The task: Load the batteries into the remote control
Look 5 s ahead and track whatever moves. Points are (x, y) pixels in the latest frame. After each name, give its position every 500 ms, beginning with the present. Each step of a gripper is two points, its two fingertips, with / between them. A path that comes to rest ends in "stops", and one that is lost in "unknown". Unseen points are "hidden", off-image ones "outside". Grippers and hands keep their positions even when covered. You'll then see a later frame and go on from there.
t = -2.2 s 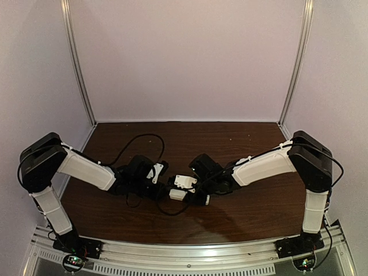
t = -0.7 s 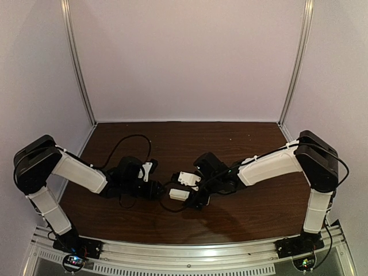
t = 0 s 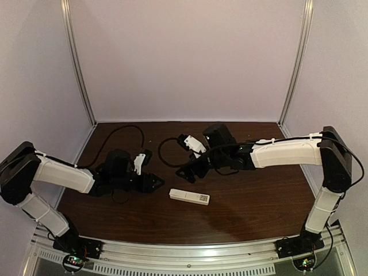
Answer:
left gripper: (164, 183)/(164, 181) (167, 186)/(167, 185) (169, 190)/(169, 188) (170, 191)/(170, 190) (171, 192)/(171, 190) (172, 193)/(172, 191) (173, 192)/(173, 190) (173, 191)/(173, 190) (174, 189)/(174, 187) (175, 186)/(175, 184) (175, 183)/(175, 181)
right gripper: (176, 174)/(177, 172) (178, 182)/(178, 180) (180, 191)/(180, 189) (183, 190)/(183, 188) (187, 184)/(187, 182) (210, 200)/(210, 198) (207, 200)/(207, 198) (206, 202)/(206, 201) (206, 201)/(206, 199) (207, 197)/(207, 195) (207, 193)/(207, 191)

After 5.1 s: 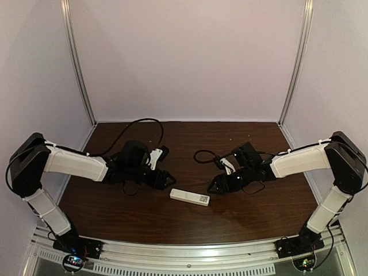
white remote control: (189, 197) (189, 197) (189, 197) (189, 195) (188, 197) (190, 189) (195, 165) (197, 151) (197, 147) (198, 147) (202, 155)
left gripper: (175, 182)/(175, 181) (185, 193)/(193, 188) (191, 204)/(195, 192) (193, 203)/(197, 192) (193, 205)/(196, 194) (197, 195)/(198, 186) (203, 169)/(202, 158) (203, 153)/(202, 141) (203, 149)/(201, 136) (197, 148)/(196, 131) (179, 139)/(179, 123)
right gripper: (208, 191)/(208, 190) (226, 162)/(226, 160) (235, 163)/(235, 161) (235, 163)/(236, 162) (235, 163)/(235, 162) (236, 160)/(238, 157) (234, 151)/(239, 142) (219, 148)/(223, 129) (205, 144)/(209, 127) (202, 140)/(207, 128) (200, 146)/(205, 137)

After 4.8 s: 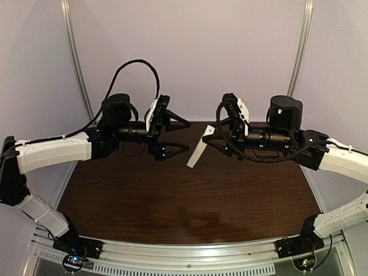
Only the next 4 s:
white remote control: (201, 147) (204, 167) (206, 187) (205, 193) (205, 195) stops
left gripper: (189, 148)/(190, 124) (163, 124)/(162, 122) (160, 126)/(159, 123) (159, 126)/(158, 124) (157, 127)/(156, 124) (155, 129)/(155, 127) (155, 129)/(155, 127) (155, 129)/(154, 127) (152, 120)/(151, 117)
right gripper: (202, 139)/(208, 128) (197, 157)/(201, 151) (197, 176)/(203, 170) (192, 183)/(199, 177) (189, 188)/(196, 182) (189, 193)/(197, 186) (189, 194)/(197, 186) (184, 193)/(194, 185) (201, 159)/(209, 153)

